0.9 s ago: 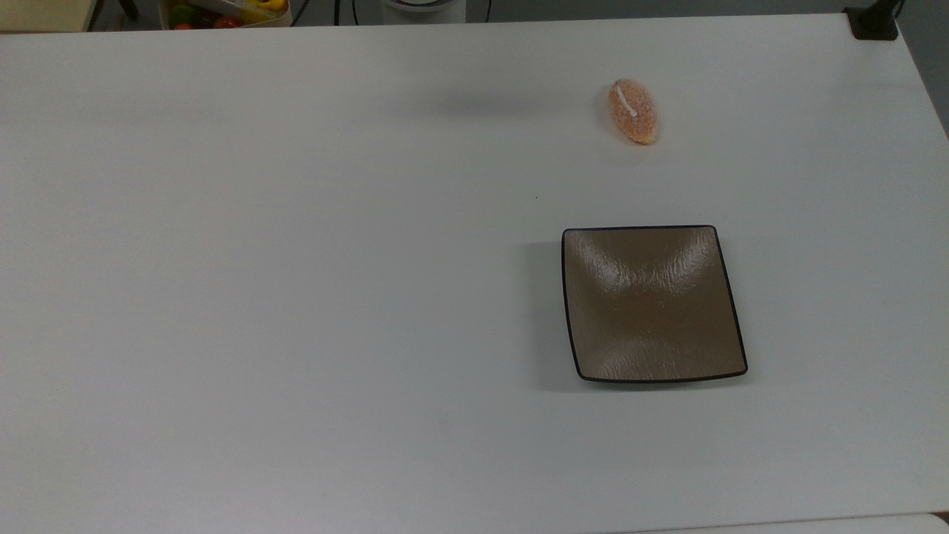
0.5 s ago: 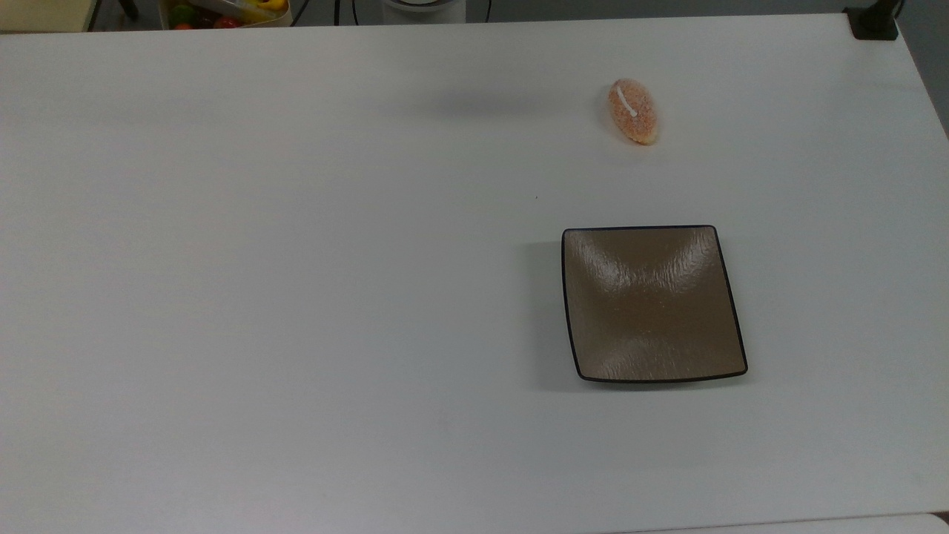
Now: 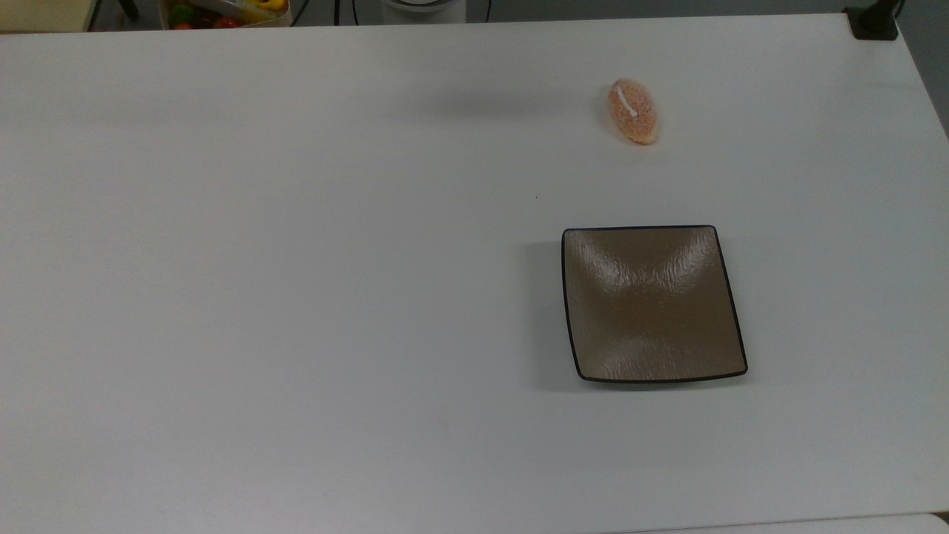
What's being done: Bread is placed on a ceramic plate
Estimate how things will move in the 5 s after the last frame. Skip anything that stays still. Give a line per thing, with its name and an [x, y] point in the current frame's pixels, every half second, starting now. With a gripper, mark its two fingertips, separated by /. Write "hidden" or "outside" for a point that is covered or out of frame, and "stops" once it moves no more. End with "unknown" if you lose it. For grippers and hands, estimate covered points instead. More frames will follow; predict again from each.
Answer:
gripper: outside outside outside outside [611, 22]/outside [622, 68]/[674, 43] [625, 92]/[675, 67] [614, 113]/[663, 91] [613, 119]/[657, 98] [621, 119]/[645, 107] [626, 114]/[636, 109]

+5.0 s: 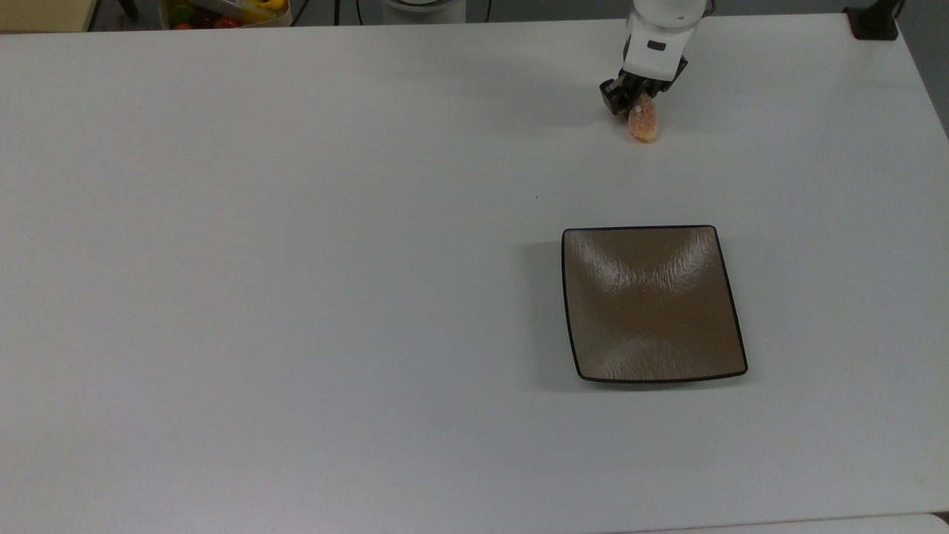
oval bread roll: [641, 111] [639, 123] [633, 152] [629, 225] [631, 285] [644, 306] stops
gripper: [626, 114]/[636, 110] [626, 115]/[639, 111] [613, 155]/[630, 152] [614, 233]/[633, 229] [617, 292]/[638, 287] [622, 316]/[663, 306] [618, 314]/[682, 297] [598, 257]/[675, 241] [474, 102]/[562, 101] outside outside

